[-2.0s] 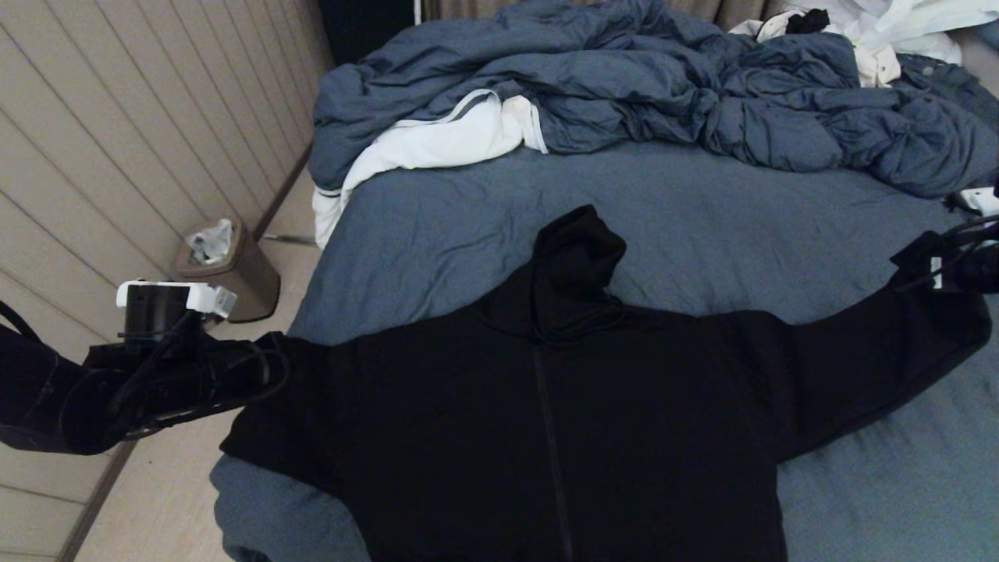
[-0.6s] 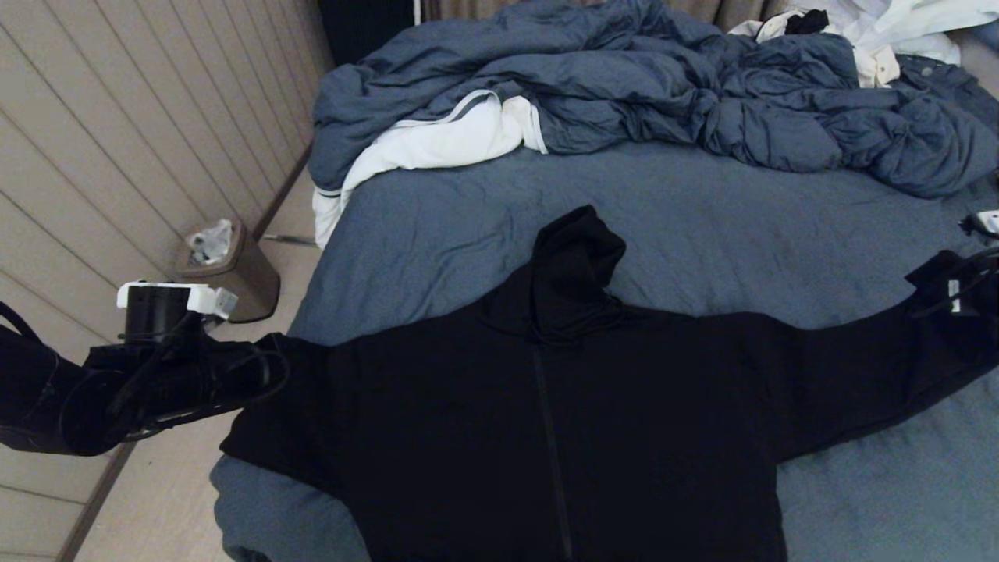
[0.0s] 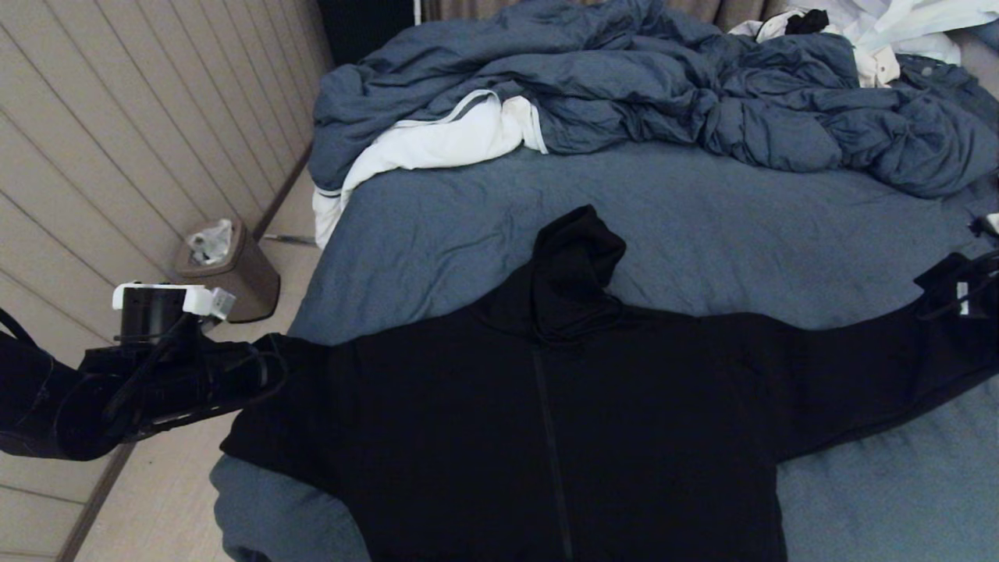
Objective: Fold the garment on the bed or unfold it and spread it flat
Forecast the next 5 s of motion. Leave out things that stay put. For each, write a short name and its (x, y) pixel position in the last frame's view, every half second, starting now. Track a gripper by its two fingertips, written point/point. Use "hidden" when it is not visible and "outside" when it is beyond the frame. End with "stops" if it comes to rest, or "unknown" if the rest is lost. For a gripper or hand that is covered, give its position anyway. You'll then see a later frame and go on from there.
robot's left gripper: (302, 363)/(303, 362) (301, 362)/(302, 362) (301, 362)/(303, 362) (302, 362)/(303, 361) (301, 362)/(302, 362) (299, 356)/(300, 355) (281, 327)/(282, 326) (276, 328)/(277, 327) (270, 327)/(304, 310) (305, 317)/(351, 297) (343, 302)/(393, 283)
robot's right gripper: (976, 309)/(981, 309) (983, 313)/(989, 313) (958, 315)/outside (952, 319)/outside (937, 336)/outside (895, 319)/(979, 328) (772, 294)/(847, 301) (718, 307)/(791, 309) (709, 299)/(781, 301) (692, 295)/(760, 300) (676, 291)/(723, 295)

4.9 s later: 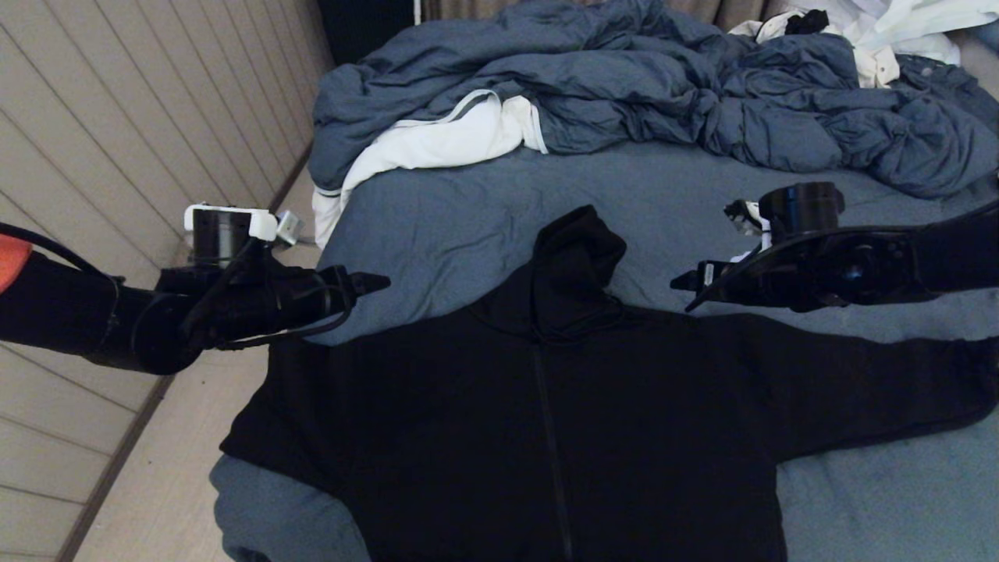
robot's left gripper: (340, 301)/(390, 281) (353, 313)/(403, 294) (360, 322)/(411, 304) (360, 324)/(412, 306) (363, 331)/(415, 314) (364, 337)/(417, 322) (385, 332)/(438, 325) (381, 325)/(432, 320) (395, 321)/(404, 320) (392, 325)/(397, 324) (376, 327)/(411, 322)
robot's right gripper: (675, 290)/(729, 295) (668, 297)/(713, 301) (661, 298)/(714, 303) (668, 296)/(707, 300) (686, 303)/(688, 303) stops

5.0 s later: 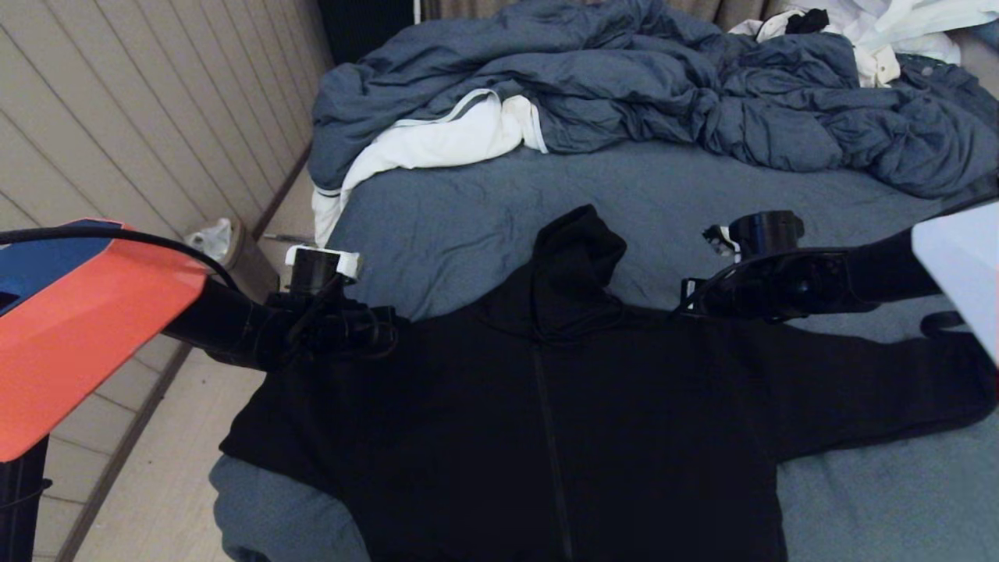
robot's left gripper: (376, 327)/(411, 322) (370, 329)/(417, 323) (368, 331)/(420, 324) (370, 342)/(423, 336) (370, 345)/(423, 339) (370, 349)/(424, 344) (371, 341)/(424, 337) (353, 322)/(407, 322) (351, 329)/(405, 333) (349, 320)/(404, 323) (346, 315)/(397, 328)
robot's right gripper: (688, 307)/(690, 307) (684, 309)/(693, 311) (669, 307)/(708, 311) (660, 318)/(709, 323) (655, 324)/(709, 329) stops

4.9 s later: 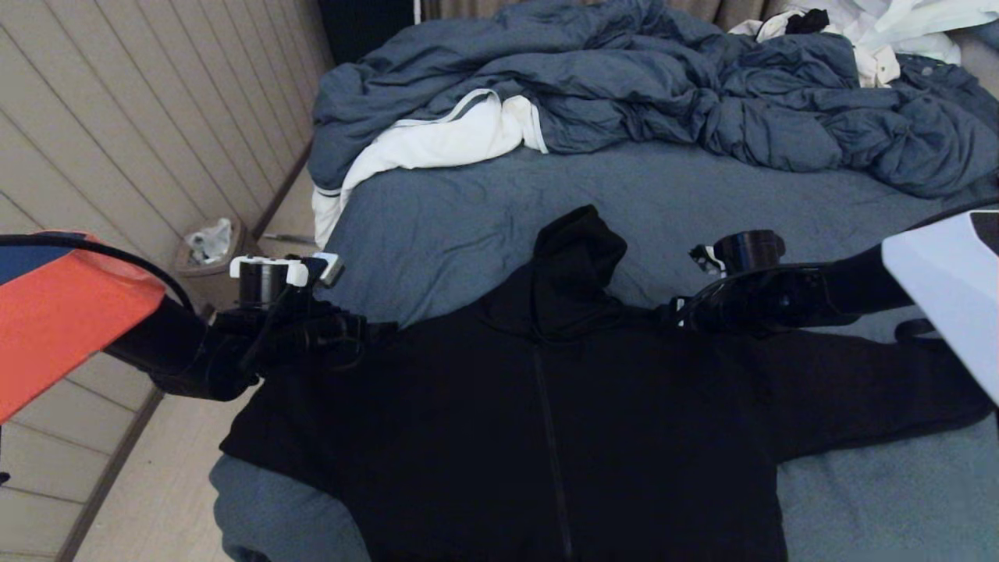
robot's left gripper: (348, 314)/(400, 324) (349, 327)/(397, 346) (357, 346)/(402, 366) (355, 344)/(401, 363) (364, 356)/(396, 371) (380, 359)/(381, 359) (380, 354)/(381, 355) (381, 356)/(383, 356) (383, 359)/(384, 359) stops
robot's right gripper: (651, 322)/(707, 327) (651, 323)/(707, 328) (650, 324)/(707, 328) (650, 324)/(706, 329) (650, 324)/(706, 329) (649, 325)/(705, 329) (649, 325)/(705, 330) (650, 311)/(705, 317) (656, 308)/(707, 300) (670, 330)/(715, 310) (664, 342)/(706, 323)

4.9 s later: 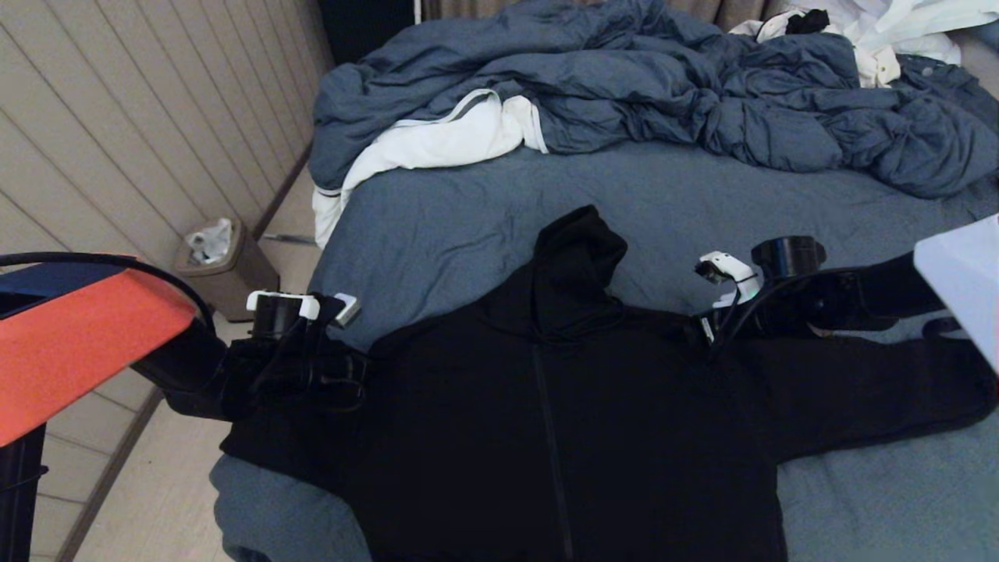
black zip-up hoodie: (578, 428) (578, 428) (577, 426) (576, 410) (569, 402) (562, 394) (554, 386) stops
robot's left gripper: (385, 363)/(386, 364) (385, 364)/(387, 364) (384, 358)/(386, 359) (382, 308)/(383, 309) (368, 266)/(369, 267) (358, 232)/(360, 232) (362, 247)/(364, 247) (359, 253)/(360, 253) (345, 258)/(368, 257) (336, 245)/(376, 244) (325, 223)/(373, 221)
robot's right gripper: (666, 340)/(708, 320) (665, 345)/(696, 331) (679, 331)/(682, 330) (687, 303)/(689, 302) (688, 261)/(691, 260) (683, 242)/(687, 241) (678, 249)/(681, 248) (676, 254)/(679, 253) (666, 257)/(690, 251) (656, 254)/(701, 244) (658, 234)/(714, 227)

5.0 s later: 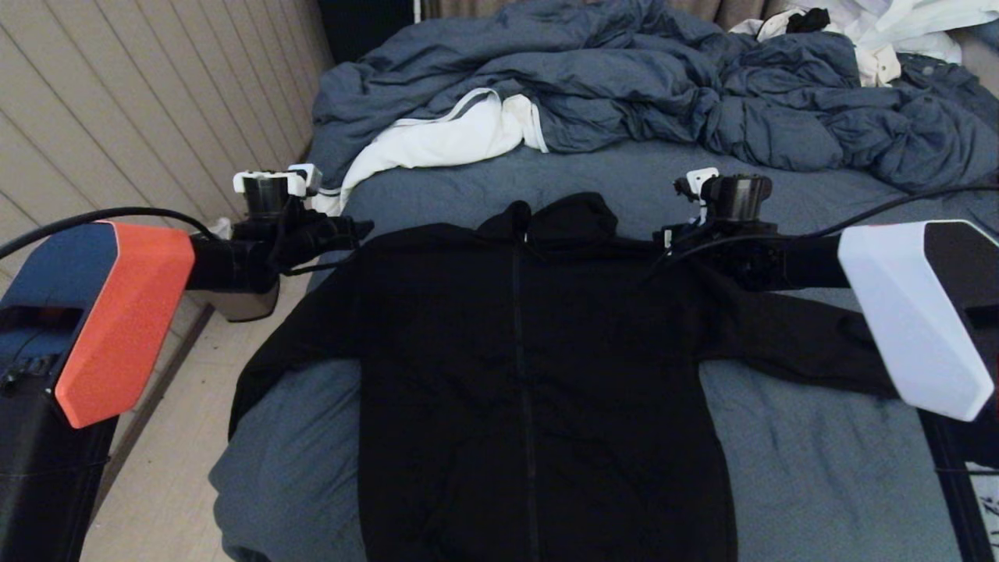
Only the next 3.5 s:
robot's left gripper: (325, 223)/(373, 221) (298, 191)/(354, 181) (251, 173)/(316, 161) (166, 201)/(177, 199) (26, 328)/(48, 327) outside outside outside
robot's right gripper: (658, 234)/(714, 227) (675, 202)/(739, 200) (721, 186)/(790, 189) (830, 223)/(908, 224) (919, 289)/outside (984, 391)/outside outside outside

